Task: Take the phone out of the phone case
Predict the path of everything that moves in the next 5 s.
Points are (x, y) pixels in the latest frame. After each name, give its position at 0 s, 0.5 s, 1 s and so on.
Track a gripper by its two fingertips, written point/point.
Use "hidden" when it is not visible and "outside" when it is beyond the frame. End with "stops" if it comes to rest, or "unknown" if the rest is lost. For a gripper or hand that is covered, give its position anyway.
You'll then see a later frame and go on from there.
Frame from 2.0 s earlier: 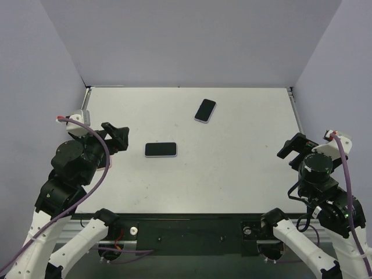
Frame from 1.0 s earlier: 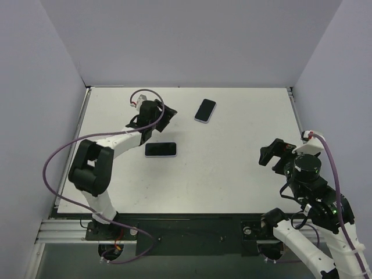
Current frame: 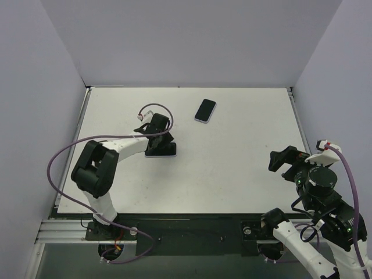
black phone: (161, 149) (161, 149) (161, 149) (154, 154) (146, 159) (146, 159) (146, 159) (146, 159) (147, 160) (149, 162) (157, 176)
lavender phone case: (161, 150) (161, 150) (161, 150) (154, 154) (146, 159) (146, 159) (146, 159) (146, 160) (147, 160) (149, 163) (157, 177)
robot's left gripper: (166, 143)/(171, 140) (157, 141)/(165, 135) (171, 135)/(175, 129) (170, 154)/(175, 149) (144, 164)/(159, 155) (130, 150)/(148, 150) (137, 154)/(153, 152) (138, 157)/(156, 156) (140, 155)/(155, 157) (141, 159)/(157, 159) (150, 174)/(162, 165)
robot's right gripper: (272, 152)/(297, 159) (270, 151)/(294, 158) (273, 149)/(296, 157) (269, 150)/(292, 158) (261, 153)/(284, 160) (258, 152)/(280, 158) (258, 152)/(280, 158) (255, 152)/(276, 158) (246, 152)/(267, 159) (215, 166)/(236, 169) (174, 180)/(194, 174)

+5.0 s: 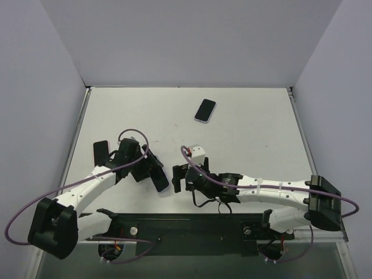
black phone: (157, 176) (161, 166) (163, 167) (179, 156) (177, 153) (177, 152) (177, 152) (177, 152) (173, 152) (173, 155) (172, 158)
lavender phone case: (157, 177) (162, 166) (164, 167) (179, 156) (177, 153) (177, 152) (177, 152) (177, 152) (173, 152) (173, 156) (172, 158)
robot's left gripper: (150, 175)/(162, 165) (152, 168)/(161, 157) (152, 166)/(160, 157) (150, 156)/(155, 151) (165, 153)/(167, 147) (172, 147)/(172, 144) (174, 140)/(174, 138) (176, 137)/(175, 136) (172, 137)/(172, 136) (173, 141)/(173, 141) (175, 143)/(175, 142)
robot's right gripper: (173, 180)/(193, 174) (160, 181)/(173, 174) (165, 180)/(167, 179) (178, 169)/(180, 169) (176, 166)/(177, 166) (175, 167)/(176, 167) (175, 166)/(175, 167) (175, 165)/(175, 165) (182, 169)/(193, 166) (181, 182)/(187, 177) (179, 182)/(181, 178)

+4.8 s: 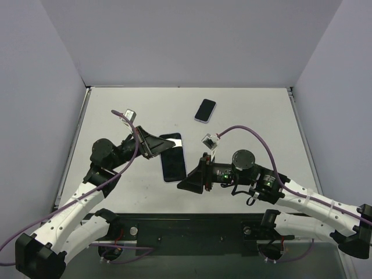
black phone: (173, 158) (172, 158) (172, 159) (170, 158) (166, 155) (164, 148) (164, 139) (168, 134) stops
lavender phone case: (173, 158) (172, 159) (172, 159) (170, 159) (166, 155) (164, 148) (164, 139) (168, 134) stops
robot's left gripper: (174, 142)/(174, 142) (175, 143)/(175, 143) (176, 143)/(176, 142) (176, 142)/(175, 141) (173, 139)/(172, 138) (173, 133)/(172, 132) (164, 123)/(163, 121) (167, 119)/(166, 118) (167, 120)/(166, 119) (167, 120)/(165, 118) (167, 123)/(165, 122)
robot's right gripper: (178, 184)/(181, 180) (178, 180)/(179, 178) (176, 182)/(177, 180) (175, 184)/(175, 181) (170, 183)/(170, 179) (171, 175)/(172, 170) (183, 162)/(191, 158) (164, 159)/(173, 156) (166, 158)/(171, 156) (165, 156)/(167, 155) (165, 160)/(167, 157)

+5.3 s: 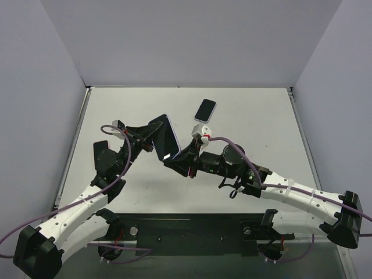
black phone: (166, 138) (168, 134) (174, 135) (172, 137) (172, 138) (172, 140) (169, 139) (167, 137) stops
lavender phone case: (166, 138) (168, 134) (174, 136) (172, 137) (172, 138) (172, 140) (169, 139) (167, 137) stops
robot's left gripper: (164, 124)/(162, 122) (164, 121)/(162, 119) (172, 122)/(171, 120) (170, 121)/(169, 120) (169, 122)/(169, 121) (169, 122)/(168, 121) (170, 124)/(168, 122) (168, 123)/(166, 121) (168, 121)/(167, 120) (168, 122)/(168, 121) (166, 121)/(165, 119)
robot's right gripper: (165, 161)/(167, 158) (171, 156)/(173, 154) (178, 161)/(186, 154) (188, 167)/(194, 161) (186, 157)/(188, 155) (182, 156)/(182, 155) (180, 161)/(181, 158) (183, 156)/(184, 155) (185, 161)/(192, 155) (178, 160)/(181, 157) (176, 158)/(177, 157)

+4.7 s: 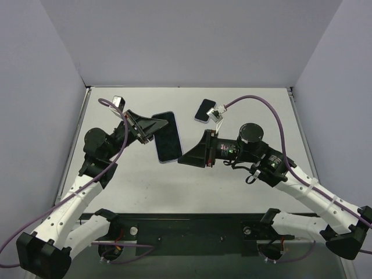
black phone: (167, 137) (166, 137) (165, 136) (164, 134) (167, 135) (170, 136) (169, 137) (164, 136) (165, 132) (173, 128) (175, 128)
lavender phone case: (167, 137) (166, 137) (165, 136) (166, 134) (168, 135) (170, 137) (169, 137) (164, 137) (165, 132) (173, 128) (175, 128)
robot's left gripper: (167, 122)/(167, 120) (166, 121)/(165, 120) (166, 124)/(165, 123) (164, 119)/(163, 118) (169, 121)/(168, 119) (169, 121)/(169, 120) (168, 122)/(168, 121) (164, 121)/(164, 120) (155, 137)/(156, 134) (159, 141)/(160, 138) (165, 145)/(165, 144)
robot's right gripper: (178, 160)/(180, 158) (175, 159)/(175, 158) (172, 167)/(173, 164) (173, 160)/(175, 157) (182, 164)/(193, 153) (185, 162)/(189, 161) (178, 150)/(181, 151) (168, 149)/(168, 149) (168, 142)/(168, 143) (176, 139)/(176, 140) (178, 139)/(178, 140)

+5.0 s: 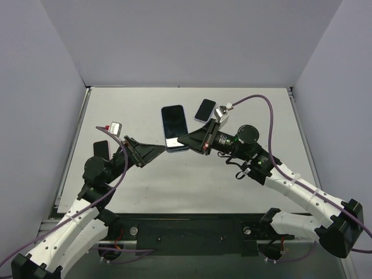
black phone: (176, 128) (176, 129) (178, 129) (178, 130) (181, 134) (196, 134) (233, 125) (242, 119) (237, 118) (233, 116) (232, 116)
lavender phone case: (176, 128) (176, 130) (178, 130) (178, 131) (178, 133) (175, 139) (167, 149) (172, 158) (179, 163) (187, 167) (217, 167)
robot's left gripper: (165, 146)/(165, 145) (168, 147)/(169, 147) (167, 146)/(168, 145) (169, 145)/(170, 144) (172, 140)/(173, 140) (160, 141)/(161, 140) (153, 152)/(155, 151) (164, 165)/(165, 164) (167, 167)/(167, 166) (178, 173)/(179, 172) (207, 178)/(208, 177)
robot's right gripper: (178, 139)/(178, 140) (179, 141)/(179, 142) (180, 139)/(180, 140) (181, 141)/(181, 142) (181, 142)/(181, 143) (189, 157)/(190, 157) (232, 135)/(234, 136) (238, 114)/(240, 115) (233, 119)/(235, 120) (243, 120)/(252, 124) (242, 131)/(254, 135)

